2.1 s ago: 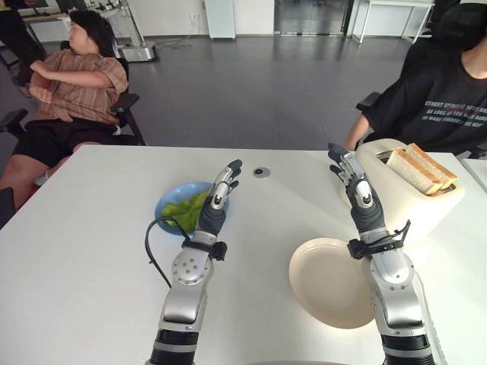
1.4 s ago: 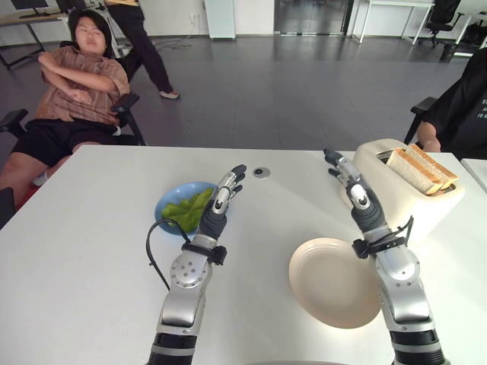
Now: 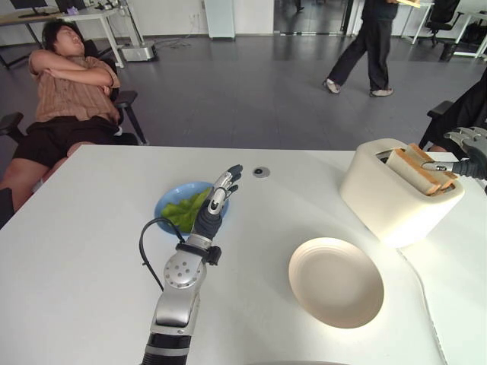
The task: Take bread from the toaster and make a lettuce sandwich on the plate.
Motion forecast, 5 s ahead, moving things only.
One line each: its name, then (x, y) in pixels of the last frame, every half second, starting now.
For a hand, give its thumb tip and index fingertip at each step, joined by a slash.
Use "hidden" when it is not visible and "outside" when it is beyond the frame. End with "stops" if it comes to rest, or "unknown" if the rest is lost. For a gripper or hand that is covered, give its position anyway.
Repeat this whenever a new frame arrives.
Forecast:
white bread slice: (425, 175) (397, 175) (370, 175) (350, 192) (343, 233) (336, 273) (335, 281) stops
white bread slice: (409, 180) (401, 181) (393, 183) (389, 183) stops
blue plate: (192, 208) (192, 208) (192, 208) (192, 208) (192, 208) (192, 208) (192, 208) (190, 211) (187, 217) stops
cream toaster: (401, 192) (394, 194) (386, 195) (382, 195) stops
left robot hand: (212, 208)/(241, 166) (210, 208)/(238, 165) (207, 208)/(235, 165) (202, 202)/(224, 161) (194, 187)/(202, 153) (186, 172)/(179, 145) (184, 191)/(165, 166) (183, 212)/(177, 189) (175, 208)/(182, 192) (183, 201)/(197, 181) (188, 212)/(186, 186)
right robot hand: (422, 165)/(444, 135) (399, 164)/(414, 138) (376, 163)/(384, 141) (362, 161)/(360, 138) (360, 159)/(348, 128) (358, 157)/(336, 118) (356, 156)/(330, 112) (351, 160)/(326, 118) (348, 161)/(326, 121) stops

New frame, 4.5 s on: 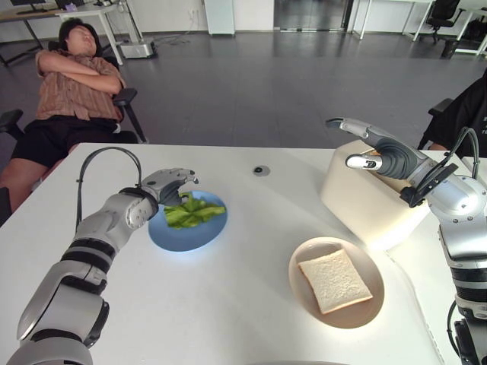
green lettuce leaf: (191, 211) (192, 211) (192, 211) (192, 206) (225, 210) (303, 244) (341, 279) (339, 281) (330, 274) stops
left robot hand: (183, 201)/(197, 181) (188, 212)/(186, 186) (185, 218)/(181, 194) (178, 205)/(184, 189) (213, 198)/(218, 182) (294, 226)/(301, 210) (336, 259)/(345, 246) (324, 245)/(331, 216) (300, 220)/(306, 169) (273, 193)/(263, 138) (245, 176)/(226, 123)
right robot hand: (345, 162)/(326, 122) (345, 162)/(326, 123) (345, 164)/(325, 125) (344, 167)/(325, 127) (349, 163)/(332, 124) (363, 149)/(349, 112) (365, 146)/(352, 109) (368, 146)/(358, 108) (371, 145)/(365, 106) (390, 153)/(402, 112) (396, 179)/(399, 151)

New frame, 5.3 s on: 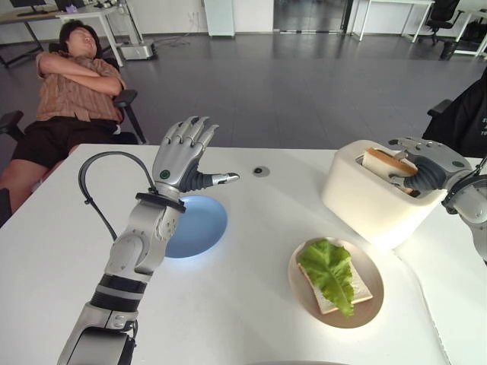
white bread slice: (335, 281) (335, 281) (335, 281) (335, 281) (336, 279) (337, 276) (335, 274) (324, 270) (310, 267) (301, 265) (294, 216)
white bread slice: (386, 174) (369, 116) (347, 262) (341, 272) (339, 273) (339, 266) (335, 263) (322, 260) (308, 258) (298, 257) (293, 211)
green lettuce leaf: (329, 273) (329, 273) (329, 273) (329, 273) (330, 270) (332, 266) (330, 263) (318, 260) (304, 257) (294, 255) (290, 211)
beige plate: (336, 283) (336, 283) (336, 283) (336, 283) (338, 281) (341, 278) (339, 274) (327, 270) (312, 266) (302, 265) (296, 217)
left robot hand: (239, 177)/(218, 126) (241, 182)/(222, 130) (247, 181)/(231, 127) (298, 255)/(327, 202) (327, 295)/(369, 254) (338, 306)/(372, 281) (333, 298)/(365, 273) (309, 309)/(332, 290) (281, 325)/(292, 314) (268, 321)/(272, 314) (257, 240)/(262, 234)
right robot hand: (390, 178)/(395, 156) (380, 112)/(393, 81) (348, 244)/(336, 227) (341, 255)/(333, 237) (340, 257)/(330, 239) (347, 236)/(328, 219) (379, 149)/(333, 125) (379, 208)/(340, 186) (372, 303)/(347, 285) (358, 350)/(341, 335) (310, 242)/(306, 234)

